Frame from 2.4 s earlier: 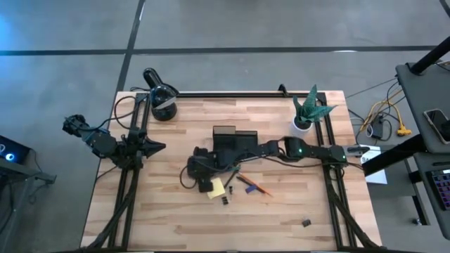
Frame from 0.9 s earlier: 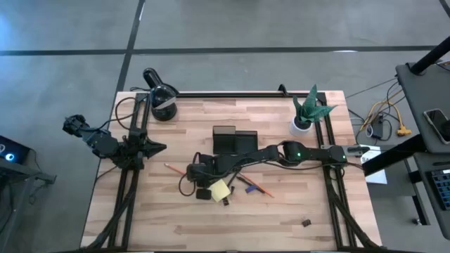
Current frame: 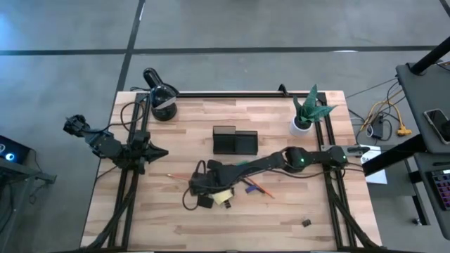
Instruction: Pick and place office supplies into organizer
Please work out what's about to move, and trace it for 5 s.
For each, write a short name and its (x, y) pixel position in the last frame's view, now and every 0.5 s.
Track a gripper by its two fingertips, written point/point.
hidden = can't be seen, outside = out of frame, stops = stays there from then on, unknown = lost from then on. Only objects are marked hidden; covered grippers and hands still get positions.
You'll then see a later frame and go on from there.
orange pencil: (186, 179) (188, 188) (187, 195) (187, 195) (188, 195) (188, 195) (188, 195) (188, 195) (186, 202) stops
robot's left gripper: (169, 154)/(169, 154) (170, 156)/(170, 156) (174, 180)/(174, 180) (172, 192)/(172, 192) (174, 193)/(174, 193) (174, 193)/(174, 193) (174, 193)/(174, 193) (174, 192)/(174, 192) (174, 192)/(174, 192) (166, 203)/(165, 205) (168, 197)/(167, 201)
robot's right gripper: (204, 184)/(204, 184) (209, 190)/(209, 190) (212, 205)/(212, 205) (210, 199)/(210, 199) stops

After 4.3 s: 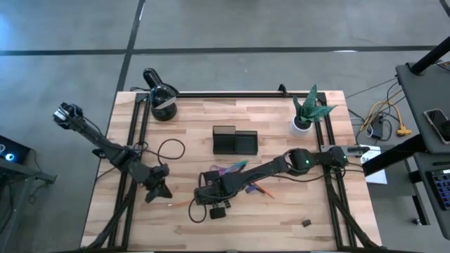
orange pencil: (185, 202) (184, 202) (184, 202) (184, 202) (184, 202) (184, 202) (171, 194) (162, 175) (180, 145) (195, 134) hidden
robot's left gripper: (171, 198)/(171, 198) (165, 196)/(165, 200) (166, 205)/(166, 210) (168, 204)/(168, 209) (170, 204)/(170, 209) (170, 205)/(170, 206) (167, 199)/(167, 199) (164, 169)/(164, 170) (166, 146)/(166, 146) (181, 127)/(181, 128) (194, 119)/(194, 119)
robot's right gripper: (209, 197)/(209, 197) (209, 197)/(209, 197) (209, 197)/(209, 197) (208, 197)/(208, 197) (208, 197)/(208, 197) (208, 197)/(208, 197) (203, 182)/(203, 182) (219, 135)/(219, 135) (230, 167)/(230, 167) (249, 192)/(249, 192) (256, 202)/(256, 202)

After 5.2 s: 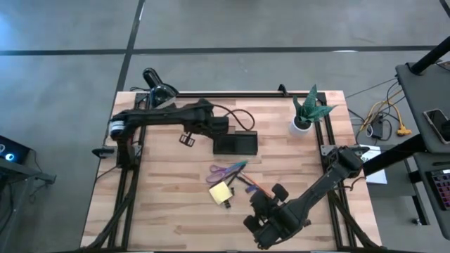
robot's left gripper: (195, 121)/(195, 121) (201, 121)/(201, 121) (207, 121)/(206, 123) (206, 114)/(204, 120) (197, 123)/(200, 129) (191, 132)/(194, 132) (195, 128)/(198, 126) (197, 126)/(201, 124) (199, 124)/(202, 123) stops

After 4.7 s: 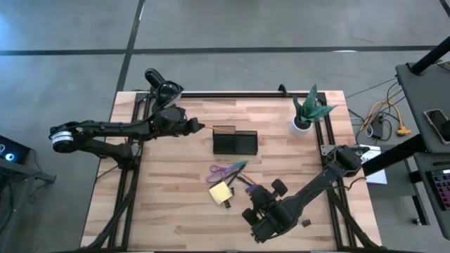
robot's left gripper: (201, 125)/(204, 124) (202, 125)/(203, 124) (202, 119)/(202, 119) (203, 117)/(203, 117) (199, 114)/(199, 114) (207, 122)/(207, 122) (209, 123)/(209, 125) (203, 120)/(205, 125) (190, 143)/(191, 145) (180, 155)/(180, 157) (177, 159)/(177, 160)
robot's right gripper: (255, 194)/(255, 194) (255, 193)/(255, 193) (256, 193)/(256, 193) (257, 192)/(257, 192) (256, 190)/(256, 190) (256, 190)/(256, 190) (256, 190)/(256, 190) (255, 186)/(255, 186) (259, 183)/(259, 183) (256, 180)/(256, 180) (270, 199)/(273, 195)

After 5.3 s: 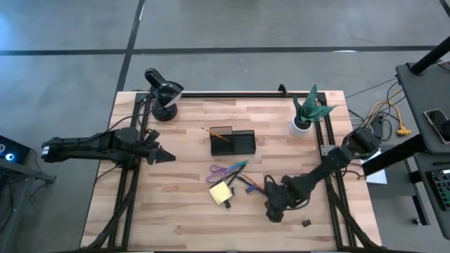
robot's right gripper: (273, 204)/(276, 199) (272, 202)/(274, 197) (269, 197)/(271, 191) (267, 192)/(269, 187) (263, 188)/(265, 183) (262, 188)/(264, 184) (269, 193)/(273, 192) (278, 197)/(282, 197) (282, 199)/(282, 199) stops

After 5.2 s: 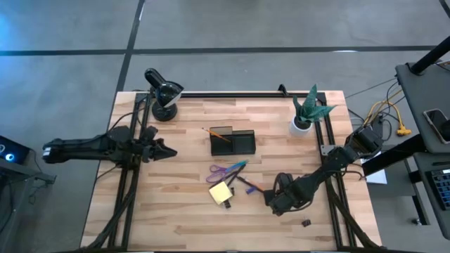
orange pencil: (261, 190) (281, 183) (281, 186) hidden hidden (273, 180) (273, 183) (268, 185) (265, 183) stops
robot's left gripper: (179, 154)/(178, 155) (194, 162)/(193, 165) (202, 165)/(201, 168) stops
robot's right gripper: (282, 197)/(282, 197) (282, 196)/(282, 196) (293, 182)/(293, 182) (262, 179)/(262, 179) (273, 175)/(274, 174) (286, 167)/(290, 167) (282, 163)/(284, 162) (269, 163)/(271, 162) (277, 200)/(277, 200) (274, 203)/(274, 203) (273, 203)/(273, 203)

